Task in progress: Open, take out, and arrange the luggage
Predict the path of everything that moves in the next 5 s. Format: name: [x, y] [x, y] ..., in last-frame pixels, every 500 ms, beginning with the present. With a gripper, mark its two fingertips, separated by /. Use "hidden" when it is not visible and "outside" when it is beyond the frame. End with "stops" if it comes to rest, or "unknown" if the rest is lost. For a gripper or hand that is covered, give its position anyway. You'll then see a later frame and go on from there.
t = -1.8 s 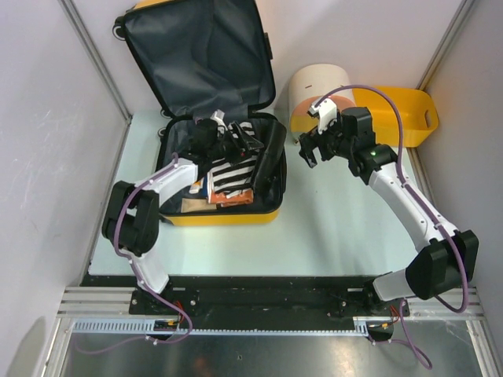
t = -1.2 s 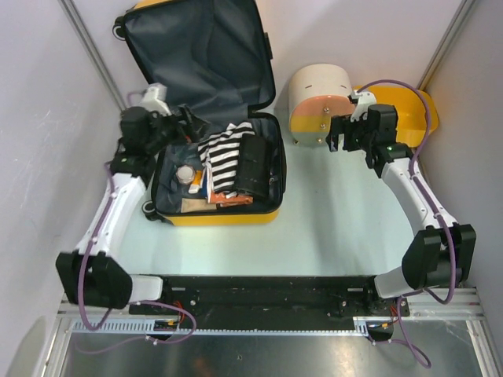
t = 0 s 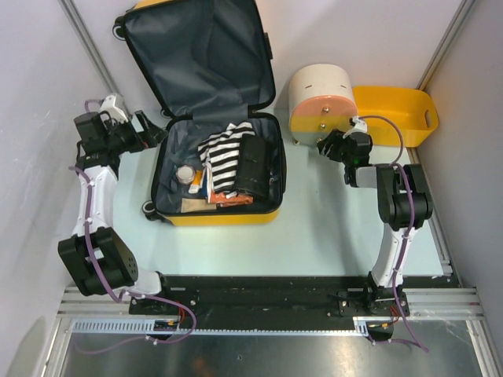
orange tube with white cap: [196, 181] [196, 181] [196, 181] [196, 181] [196, 181] [196, 181] [196, 181] [196, 181] [196, 181] [194, 176] [192, 168]
robot's left gripper: [145, 136]/[165, 131] [146, 140]/[166, 135] [145, 141]/[166, 136] [147, 145]/[167, 140] [147, 145]/[167, 139] [147, 145]/[167, 139] [147, 144]/[167, 140] [149, 153]/[170, 150] [171, 171]/[190, 173] [189, 186]/[200, 188] [184, 181]/[192, 182]
robot's right gripper: [319, 144]/[331, 147] [315, 142]/[323, 145] [318, 144]/[318, 144] [312, 143]/[324, 148] [314, 133]/[323, 139] [313, 137]/[320, 141] [315, 141]/[318, 142] [314, 157]/[317, 158] [310, 155]/[328, 162] [313, 158]/[335, 160] [313, 157]/[334, 156]

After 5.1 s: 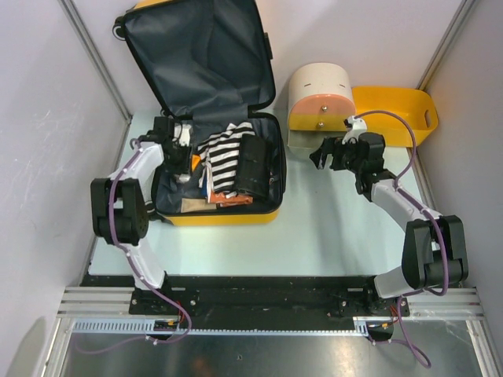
orange tube with white cap: [192, 166] [217, 151] [240, 146] [259, 148] [300, 141] [324, 138] [318, 142] [316, 143] hidden hidden hidden
robot's left gripper: [183, 174]/[191, 174] [201, 153]/[209, 154] [235, 155]/[241, 159] [250, 156]/[256, 161] [226, 142]/[244, 153] [221, 141]/[240, 152] [217, 142]/[237, 152] [214, 142]/[233, 151] [211, 143]/[230, 152] [209, 146]/[228, 155] [206, 147]/[226, 155]
robot's right gripper: [311, 155]/[332, 154] [285, 154]/[302, 144] [257, 152]/[269, 148] [261, 143]/[263, 143] [323, 124]/[323, 124] [334, 136]/[334, 137] [320, 129]/[330, 142] [320, 149]/[324, 151] [318, 153]/[323, 155] [319, 138]/[325, 141] [318, 132]/[326, 136]

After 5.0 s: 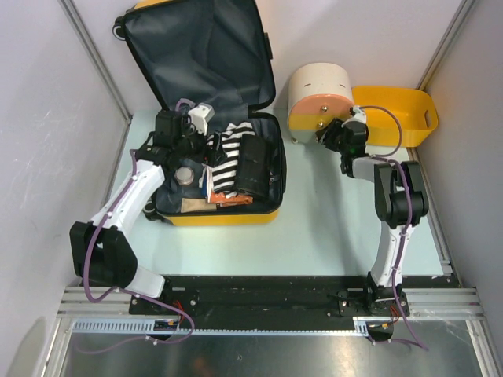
small round pink jar: [184, 176] [184, 176] [184, 176] [184, 176] [184, 176] [184, 176] [184, 176] [183, 175] [182, 174] [183, 174] [199, 154]
robot's left gripper: [206, 146]/[226, 155] [191, 138]/[215, 146] [179, 138]/[202, 142] [181, 140]/[204, 143] [180, 140]/[203, 143] [175, 142]/[199, 146] [172, 160]/[195, 164] [174, 170]/[197, 174] [173, 172]/[195, 178] [176, 173]/[191, 176] [189, 152]/[205, 153]
robot's right gripper: [318, 132]/[327, 136] [323, 124]/[347, 122] [318, 135]/[329, 142] [319, 122]/[326, 129] [319, 123]/[322, 125] [318, 132]/[321, 134] [313, 136]/[324, 145] [313, 139]/[328, 148] [309, 146]/[324, 150] [307, 149]/[323, 152] [295, 156]/[311, 151]

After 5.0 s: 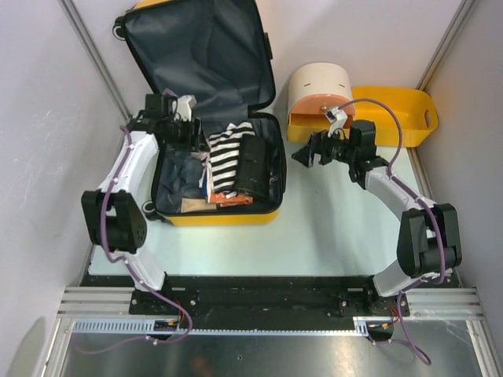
small round pink jar: [200, 152] [226, 144] [232, 150] [234, 150] [236, 149] [238, 147] [265, 131] [309, 117] [322, 113] [325, 116] [326, 120]
robot's left gripper: [194, 149]/[209, 149] [226, 147]/[229, 145] [234, 151]/[233, 150] [236, 153]/[236, 152] [236, 153]/[235, 152] [236, 153]/[236, 151] [217, 143]/[224, 140] [210, 140]/[219, 138] [211, 141]/[220, 139] [211, 145]/[221, 143] [211, 145]/[221, 143]
robot's right gripper: [293, 155]/[309, 149] [254, 161]/[264, 133] [232, 167]/[244, 134] [229, 167]/[241, 136] [227, 168]/[239, 137] [229, 161]/[238, 139] [259, 142]/[271, 122] [305, 130]/[320, 119] [318, 123]/[333, 117] [322, 124]/[333, 121] [325, 125]/[328, 124]

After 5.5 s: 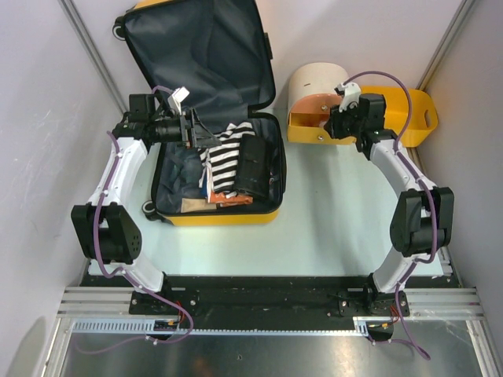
black leather pouch: [253, 166] [253, 166] [253, 166] [254, 166] [256, 166] [256, 162] [205, 151] [185, 153] [185, 164] [186, 174] [186, 174]
yellow drawer: [320, 130] [320, 126] [320, 122] stops
robot's left gripper: [211, 145]/[221, 143] [206, 143]/[218, 143] [203, 147]/[218, 151] [233, 161]/[245, 162] [242, 166]/[248, 166] [251, 164]/[251, 164] [189, 129]/[189, 129] [164, 168]/[164, 168] [191, 176]/[192, 177] [182, 165]/[201, 168] [229, 160]/[238, 175]
robot's right gripper: [325, 127]/[330, 125] [326, 135]/[330, 134] [320, 122]/[329, 119] [314, 122]/[329, 115] [313, 124]/[329, 116] [313, 129]/[329, 120] [311, 129]/[327, 121] [308, 132]/[323, 124] [307, 132]/[322, 125] [307, 137]/[322, 129] [325, 141]/[341, 130]

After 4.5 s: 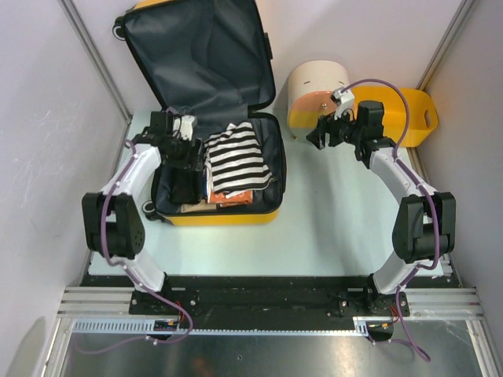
yellow plastic bin: [393, 116] [393, 116] [393, 116] [395, 122] [392, 170] [370, 181] [363, 185] stops
robot's left gripper: [183, 164]/[202, 168] [229, 160]/[238, 175] [227, 159]/[237, 175] [226, 159]/[237, 176] [230, 162]/[239, 177] [237, 182]/[241, 196] [237, 186]/[239, 194] [236, 181]/[238, 193] [233, 180]/[235, 191] [233, 179]/[234, 187] [231, 175]/[234, 188]
robot's right gripper: [307, 137]/[322, 129] [326, 141]/[343, 130] [375, 128]/[390, 109] [377, 144]/[379, 142] [361, 182]/[361, 182] [325, 182]/[338, 177] [326, 179]/[339, 174] [326, 177]/[340, 171] stops

